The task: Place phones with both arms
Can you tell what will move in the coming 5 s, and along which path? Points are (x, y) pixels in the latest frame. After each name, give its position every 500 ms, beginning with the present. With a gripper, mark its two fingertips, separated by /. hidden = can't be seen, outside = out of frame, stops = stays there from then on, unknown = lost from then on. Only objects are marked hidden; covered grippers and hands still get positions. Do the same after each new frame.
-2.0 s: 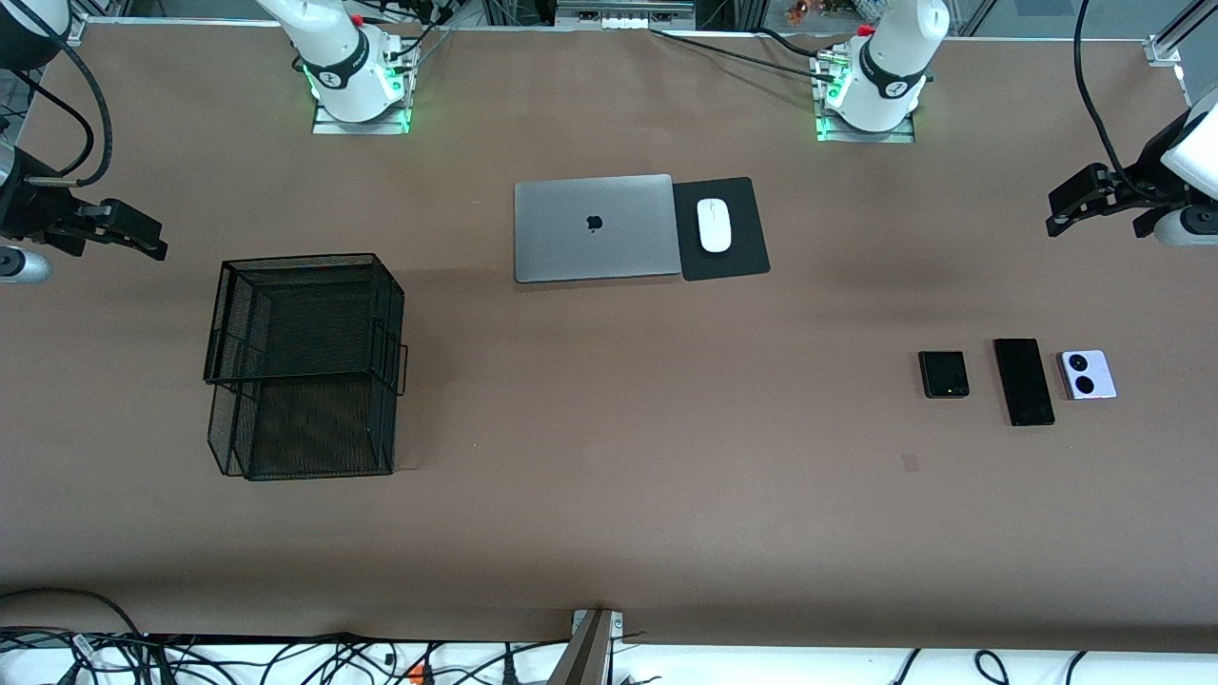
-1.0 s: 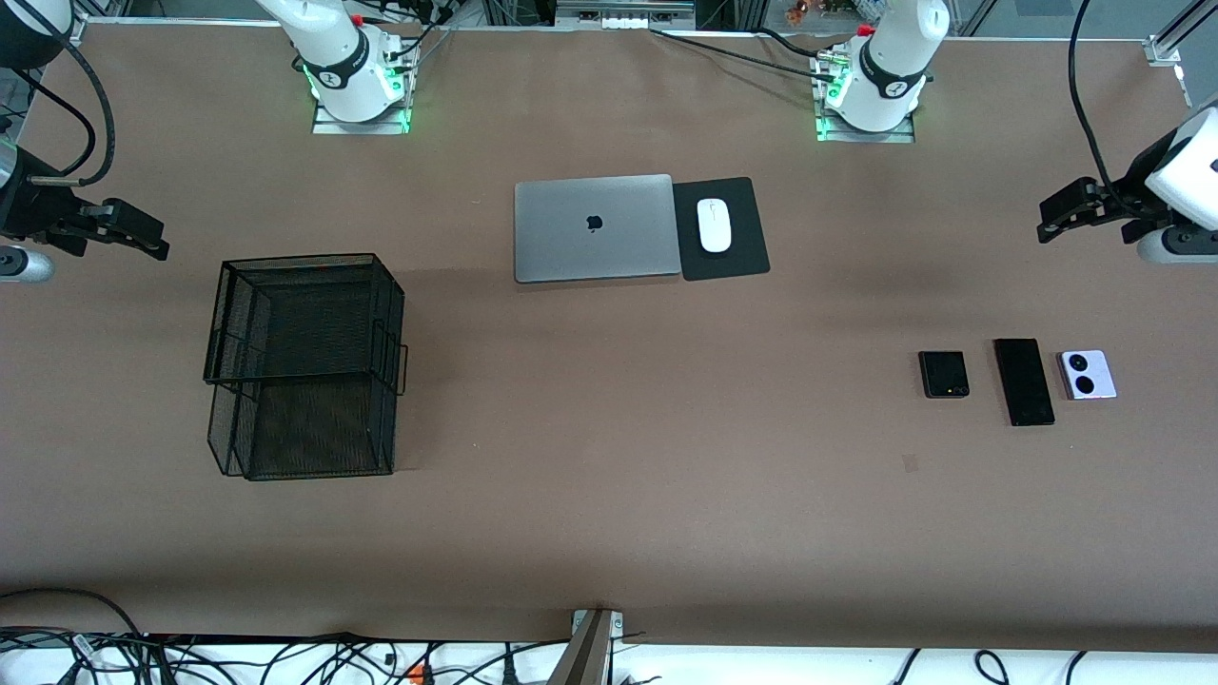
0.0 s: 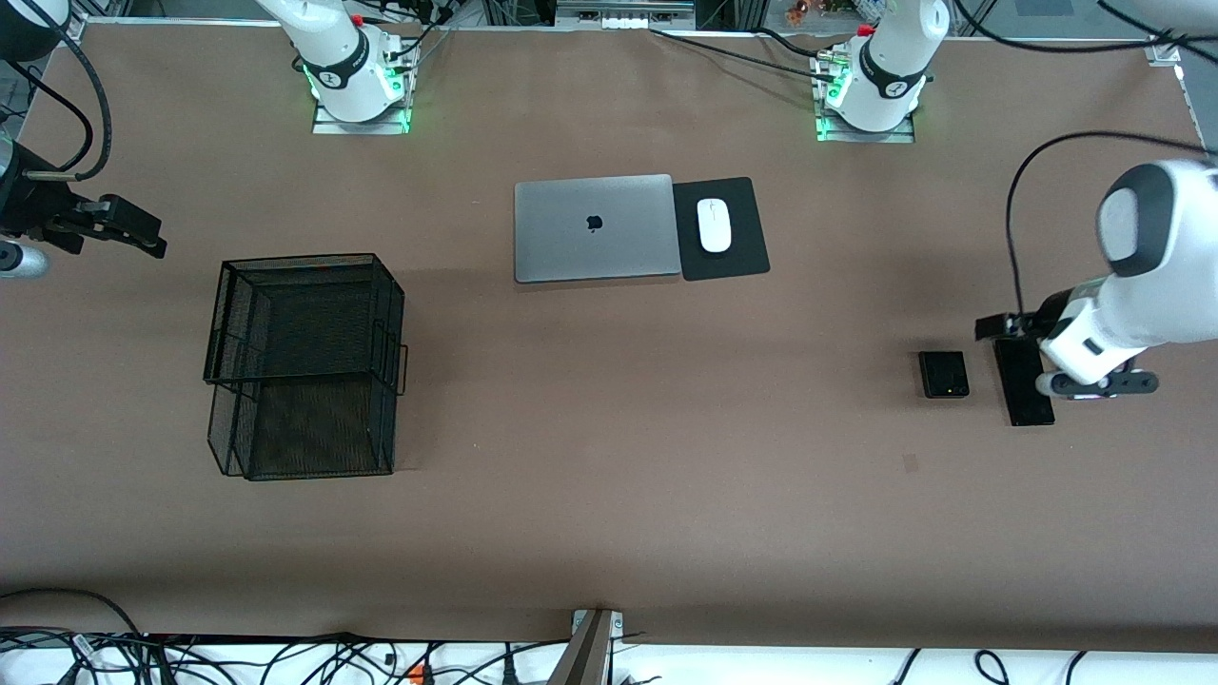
small square black folded phone: (944, 373) (944, 373) (944, 373) (944, 373) (946, 373) (951, 376) (903, 383) (751, 373) (651, 366) (639, 363) (639, 363)
robot's left gripper: (978, 335)/(1037, 334) (930, 380)/(981, 381) (920, 375)/(970, 376) (922, 373)/(972, 376) (925, 373)/(971, 375) (931, 374)/(972, 376) (903, 382)/(950, 387) (724, 369)/(768, 373) (617, 361)/(657, 361) (618, 360)/(657, 360) (644, 377)/(694, 373)

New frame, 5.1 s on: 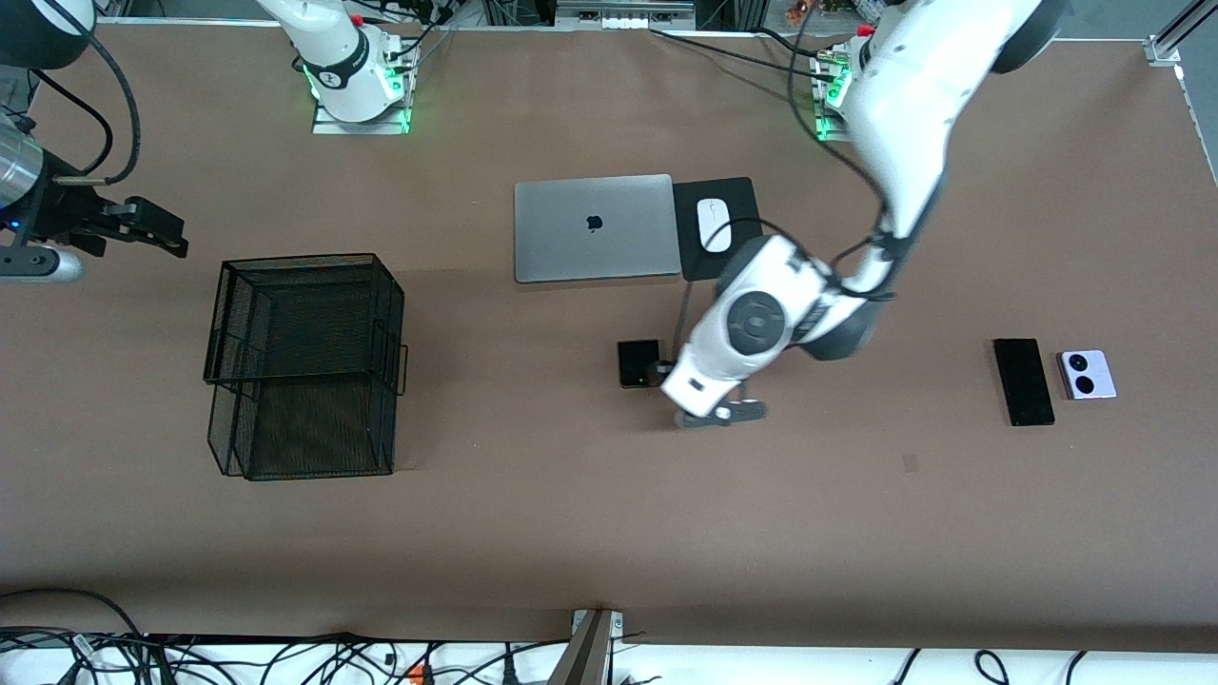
robot's left gripper: (667, 379)/(718, 372) (858, 372)/(915, 353) (986, 374)/(1048, 358) (1013, 387)/(1070, 381) (1001, 384)/(1052, 379) (994, 382)/(1044, 377) (995, 382)/(1045, 378) (998, 380)/(1049, 379) (999, 378)/(1045, 377) (998, 378)/(1038, 377) (1007, 375)/(1050, 374)
robot's right gripper: (108, 251)/(183, 252) (241, 286)/(311, 286) (427, 298)/(490, 305) (569, 287)/(626, 289) (607, 310)/(661, 311) (612, 347)/(663, 344) (609, 364)/(659, 360) (615, 359)/(664, 356) (613, 357)/(661, 357) (617, 359)/(657, 360) (607, 352)/(649, 354)

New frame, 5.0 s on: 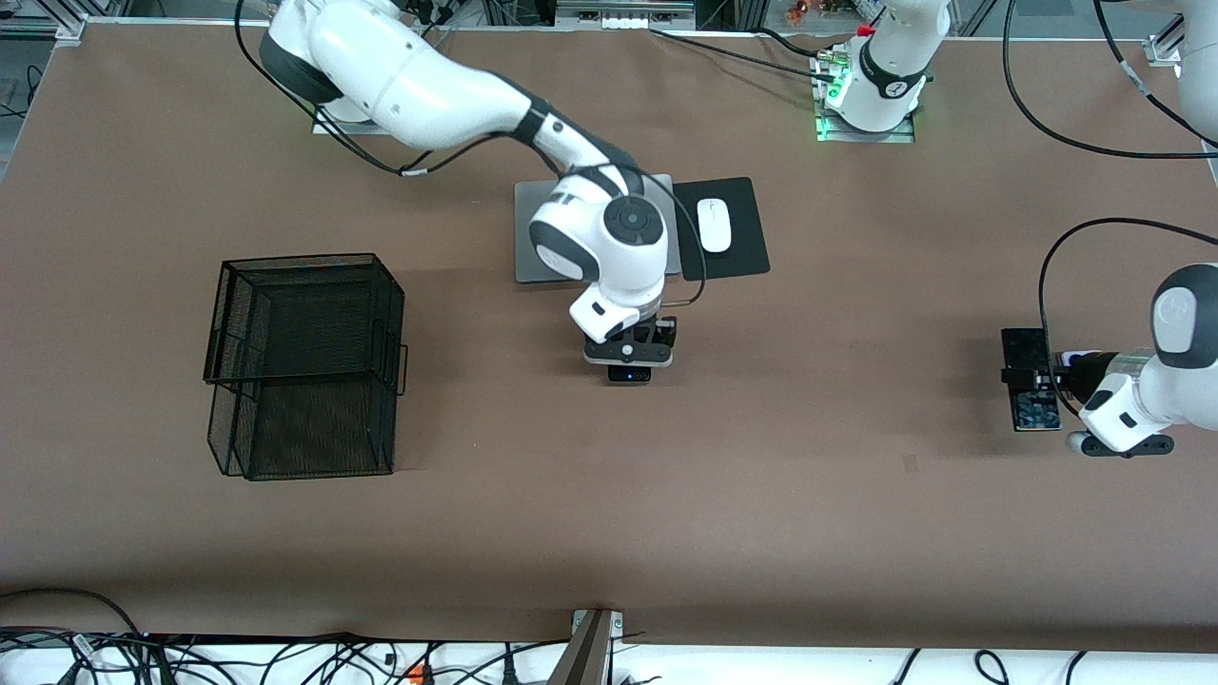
small square black folded phone: (628, 360) (519, 345) (409, 330) (305, 317) (250, 314) (256, 318) stops
long black smartphone: (1030, 379) (888, 376) (747, 373) (640, 367) (632, 357) stops
robot's left gripper: (1006, 375)/(1049, 374) (922, 375)/(964, 376) (721, 380)/(763, 376) (614, 360)/(653, 353) (609, 357)/(653, 349) (641, 367)/(691, 355) (801, 360)/(860, 348) (959, 363)/(1018, 347) (1066, 380)/(1125, 376) (1077, 379)/(1131, 381) (1066, 374)/(1117, 377)
robot's right gripper: (606, 351)/(649, 354) (551, 318)/(602, 320) (415, 329)/(471, 326) (262, 321)/(318, 315) (213, 302)/(263, 302) (232, 308)/(279, 309) (211, 313)/(269, 314) (172, 302)/(239, 300) (300, 287)/(368, 288) (478, 260)/(541, 268) (586, 268)/(645, 268)

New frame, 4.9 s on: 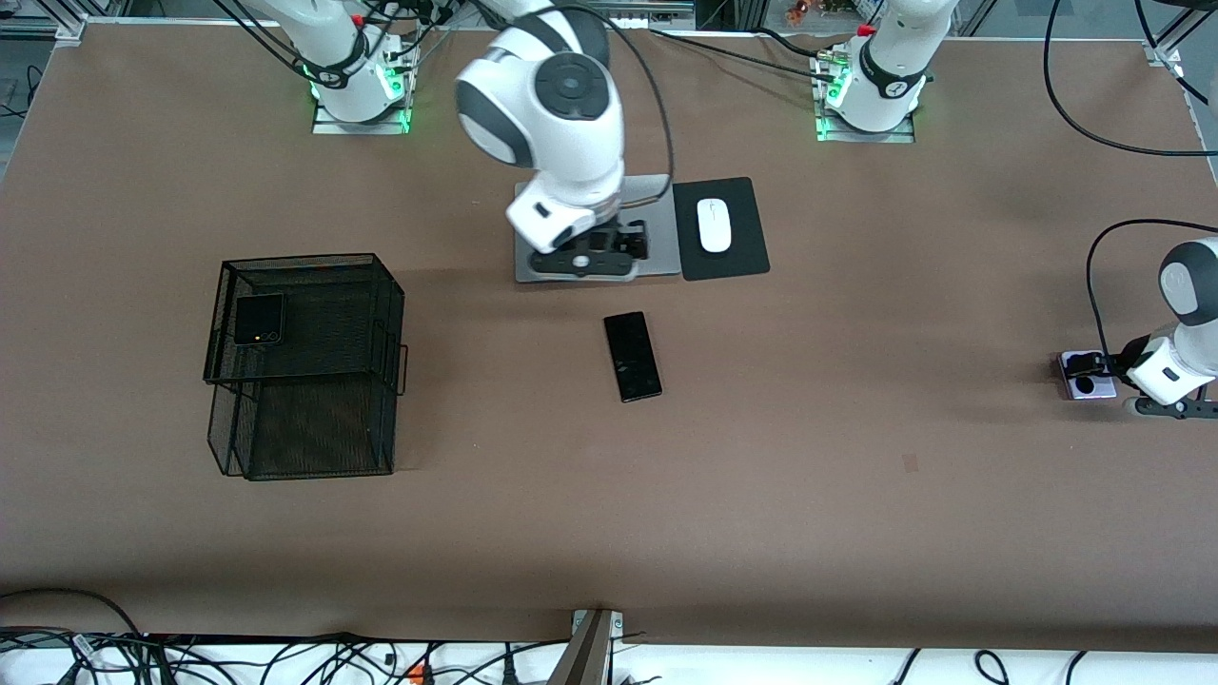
long black smartphone: (632, 356) (632, 356) (632, 356) (632, 356) (632, 356) (635, 357) (629, 358) (576, 355) (496, 352) (417, 347) (334, 322)
lavender folded phone with two black circles: (1087, 375) (1080, 372) (1074, 370) (1071, 358) (1020, 351) (917, 353) (818, 370) (752, 375) (704, 372) (658, 369) (647, 373)
robot's left gripper: (1070, 374)/(1122, 377) (1058, 374)/(1108, 377) (1057, 375)/(1100, 377) (1049, 357)/(1094, 361) (995, 348)/(1044, 348) (890, 354)/(937, 351) (795, 371)/(838, 369) (714, 379)/(755, 377) (666, 375)/(706, 374) (632, 370)/(672, 369) (625, 378)/(671, 372)
robot's right gripper: (563, 266)/(623, 268) (615, 293)/(669, 288) (615, 327)/(664, 315) (610, 348)/(657, 335) (607, 353)/(654, 340) (612, 357)/(652, 347) (609, 360)/(648, 350) (587, 348)/(631, 341) (510, 346)/(558, 338) (384, 339)/(436, 330) (303, 315)/(352, 310)

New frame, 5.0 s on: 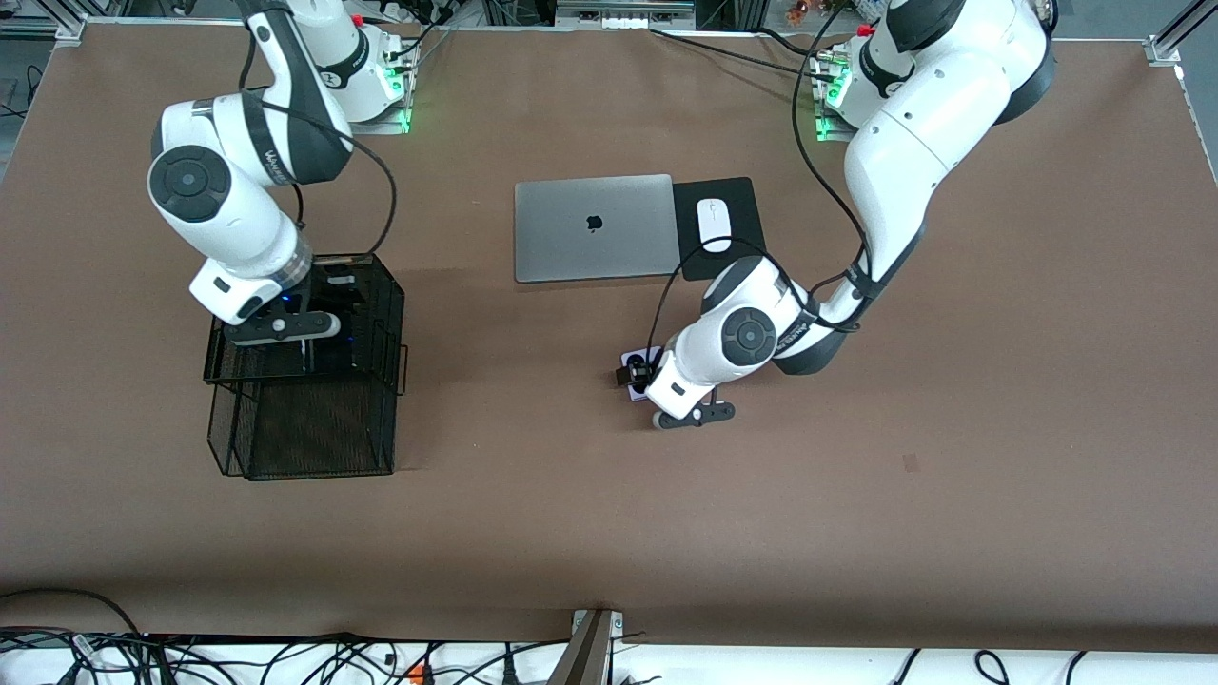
robot's left gripper: (625, 379)/(672, 372) (720, 377)/(774, 366) (903, 351)/(971, 349) (1043, 308)/(1123, 313) (1105, 277)/(1188, 276) (1110, 245)/(1192, 243) (1104, 242)/(1185, 240) (1098, 242)/(1179, 241) stops
robot's right gripper: (302, 314)/(352, 310) (301, 294)/(347, 293) (307, 299)/(355, 299) (287, 296)/(343, 297) (272, 295)/(336, 293) (416, 286)/(479, 291) (554, 290)/(613, 299) (622, 315)/(677, 310) (625, 354)/(675, 344) (619, 382)/(668, 371) (621, 379)/(670, 368)

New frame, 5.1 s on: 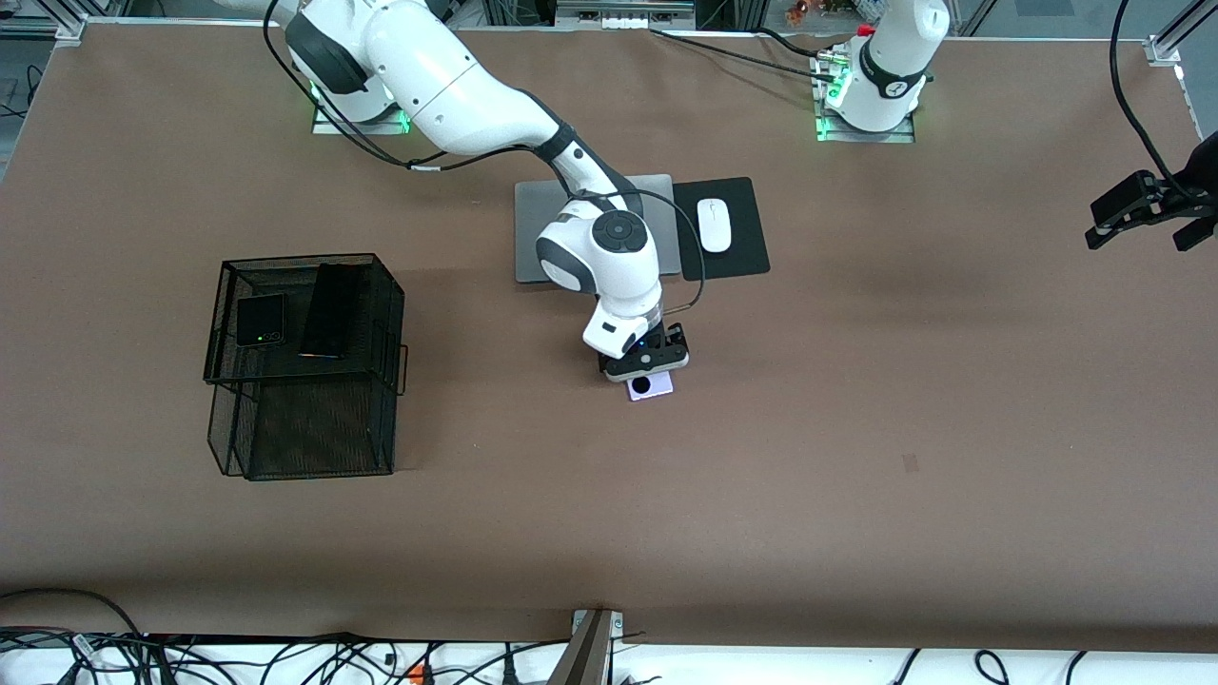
lavender folded phone with two black circles: (647, 373) (647, 373) (639, 371) (616, 349) (497, 338) (314, 376) (259, 419) (288, 441) (296, 441) stops
robot's right gripper: (621, 378)/(669, 368) (623, 379)/(664, 370) (614, 377)/(655, 369) (591, 347)/(640, 341) (458, 341)/(514, 333) (257, 367)/(314, 354) (225, 409)/(276, 401) (262, 431)/(308, 425) (271, 429)/(320, 426) (259, 434)/(313, 430) (203, 379)/(265, 374)

